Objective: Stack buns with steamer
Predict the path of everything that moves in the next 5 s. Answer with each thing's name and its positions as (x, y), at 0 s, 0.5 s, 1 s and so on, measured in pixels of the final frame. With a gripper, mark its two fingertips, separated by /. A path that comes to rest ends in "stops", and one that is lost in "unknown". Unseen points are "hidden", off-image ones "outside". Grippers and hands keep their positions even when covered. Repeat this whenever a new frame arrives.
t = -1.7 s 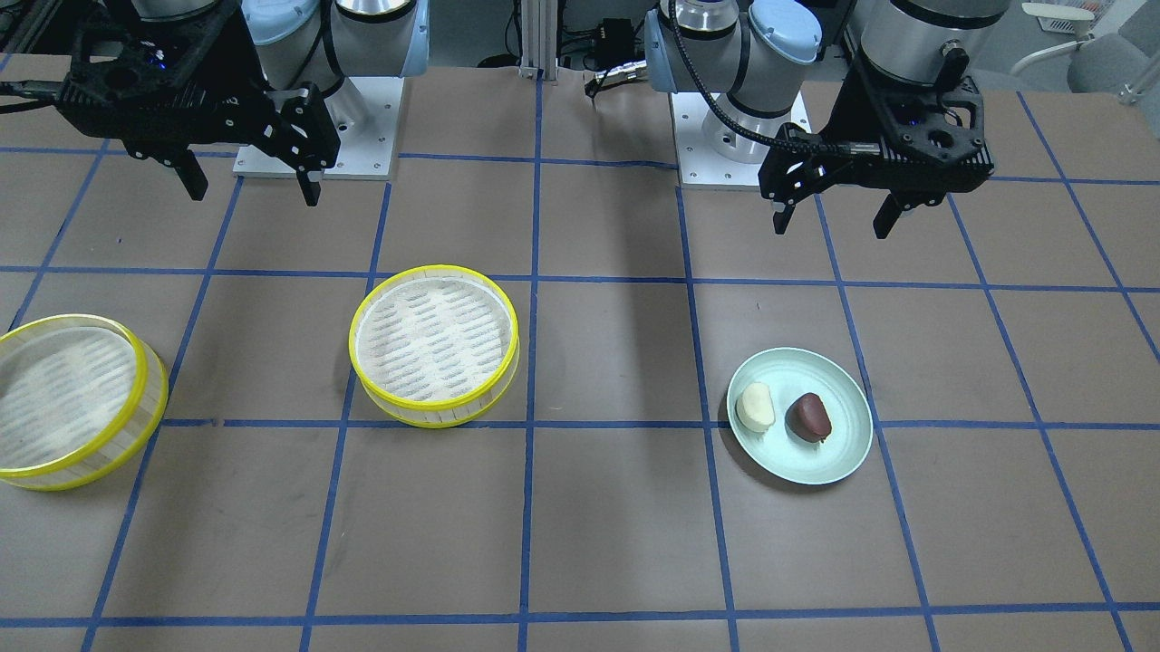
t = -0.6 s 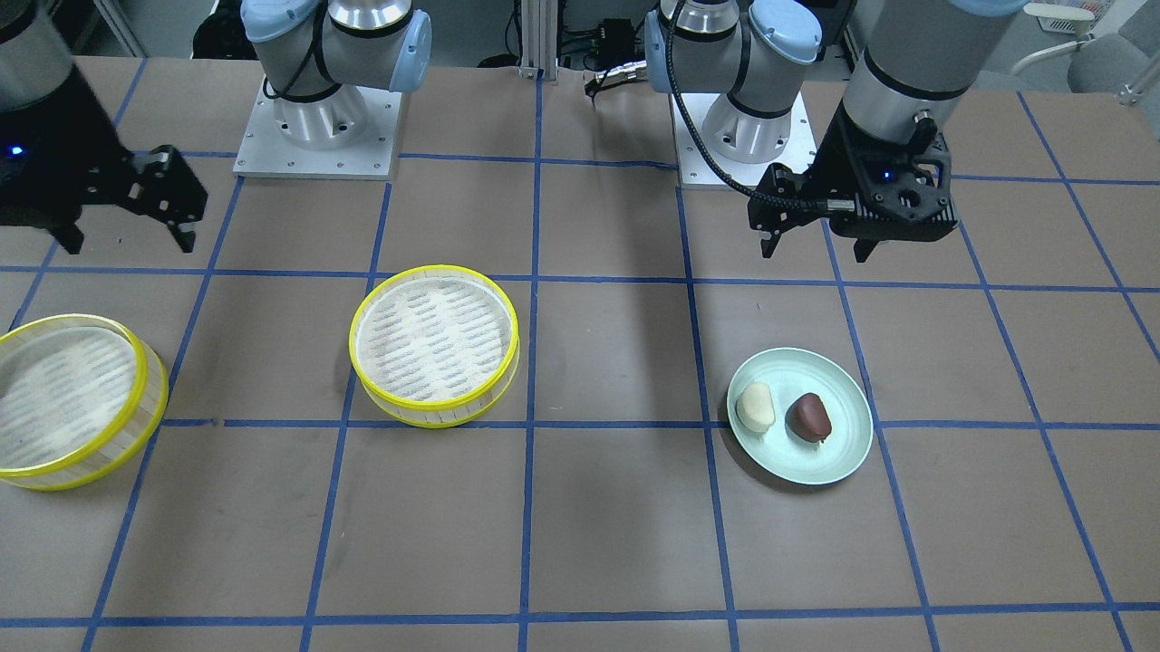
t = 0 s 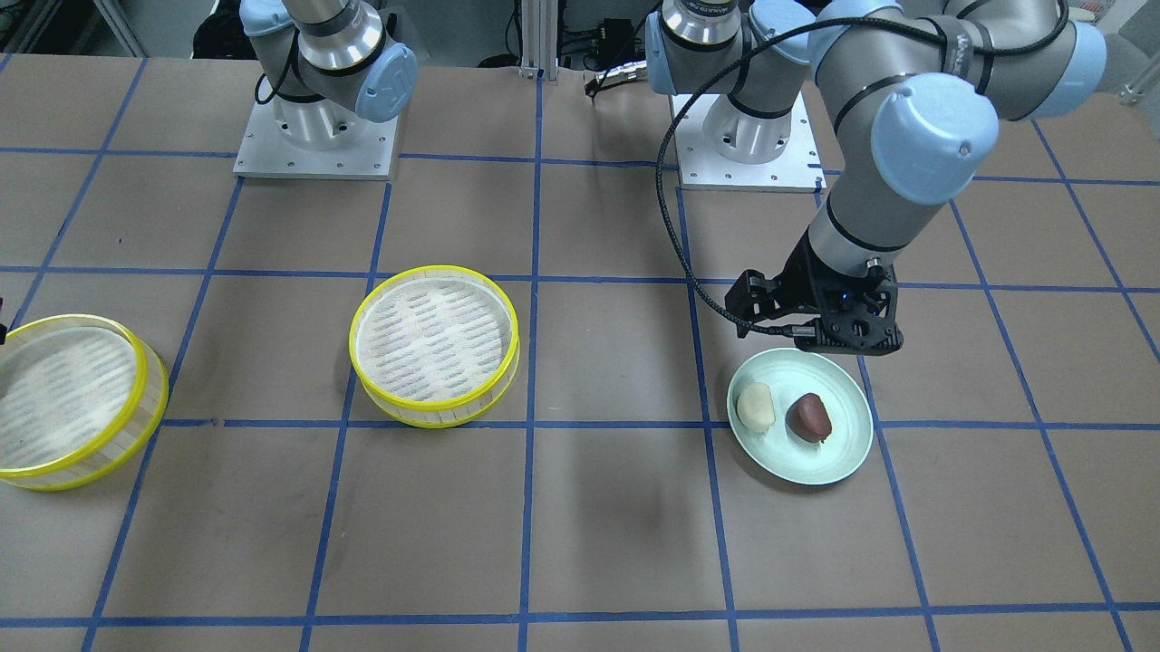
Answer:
yellow-rimmed steamer basket: (71, 400) (71, 400) (77, 397) (98, 386) (118, 374) (147, 361) (201, 341) (226, 331) (250, 333) (284, 335) (318, 337)
white bun: (756, 407) (756, 407) (756, 407) (756, 407) (756, 407) (742, 405) (681, 394) (569, 364) (514, 347) (501, 340) (487, 334)
robot's left gripper: (816, 335)/(742, 332) (814, 372)/(748, 369) (788, 388)/(738, 383) (781, 396)/(733, 390) (764, 400)/(741, 397) (758, 402)/(755, 402) (723, 399)/(720, 399) (566, 354)/(563, 354) (479, 313)/(476, 312) (485, 310)/(473, 308) (516, 320)/(468, 314)
robot's right gripper: (4, 337)/outside outside outside outside outside (74, 356)/(68, 356) (139, 323)/(133, 323) (148, 321)/(142, 320) (153, 320)/(147, 319) (178, 316)/(172, 314) (237, 311)/(231, 309)

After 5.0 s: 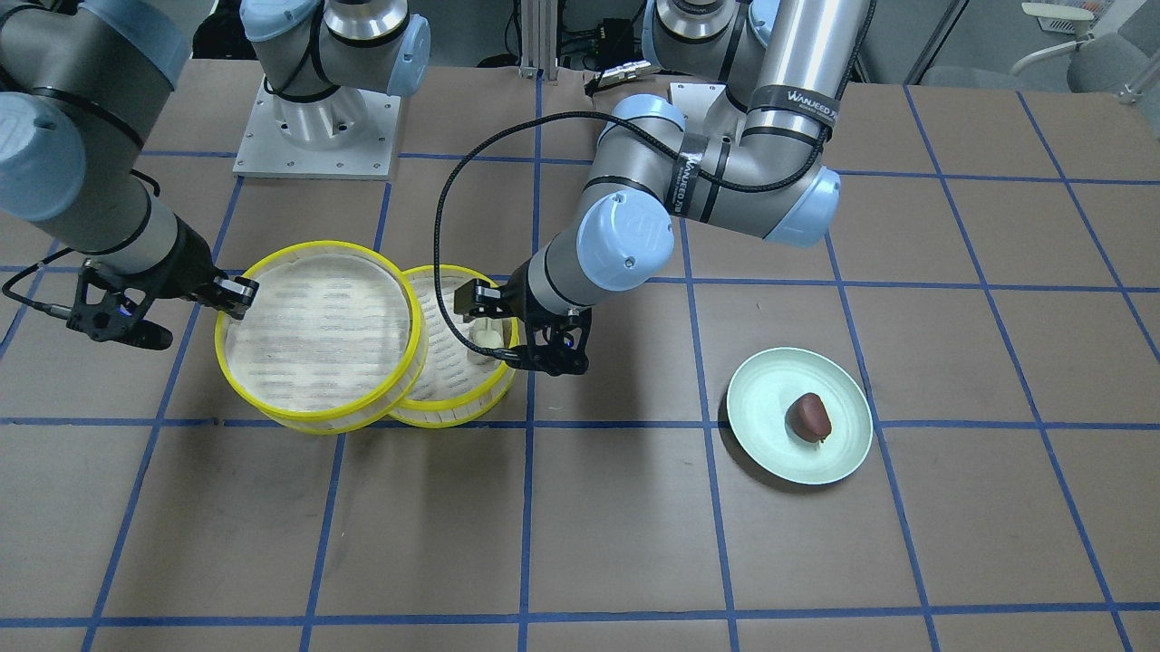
yellow-rimmed steamer basket: (321, 337) (367, 323) (412, 310) (425, 313) (427, 315) stops
brown bun: (808, 418) (808, 418) (808, 418) (808, 418) (807, 418) (806, 418) (805, 419) (803, 423) (705, 387) (568, 335) (485, 300)
robot's left gripper: (528, 325)/(474, 319) (684, 373)/(615, 372) (847, 390)/(778, 387) (872, 399)/(809, 394) (849, 411)/(790, 407) (826, 417)/(776, 416) (808, 420)/(795, 420) (811, 421)/(802, 421) (708, 398)/(701, 399) (545, 332)/(538, 332) (479, 287)/(472, 287)
robot's right gripper: (244, 310)/(237, 309) (309, 302)/(302, 301) (330, 302)/(324, 301) (344, 316)/(337, 317) (344, 319)/(337, 320) (347, 319)/(341, 320) (350, 318)/(342, 319) (354, 318)/(336, 321) (345, 318)/(297, 323) (303, 250)/(212, 249) (290, 226)/(190, 221)

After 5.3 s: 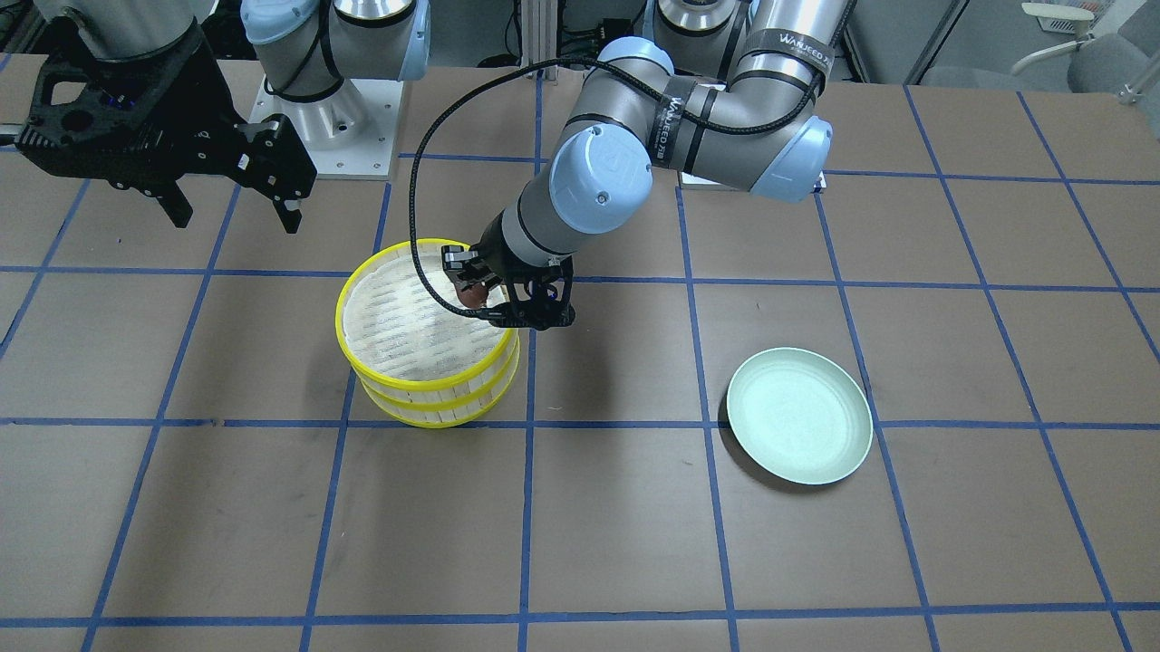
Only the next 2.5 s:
robot's left gripper: (480, 283)/(466, 283) (505, 285)/(441, 284) (583, 317)/(512, 323) (713, 313)/(631, 320) (849, 270)/(757, 271) (897, 236)/(807, 238)

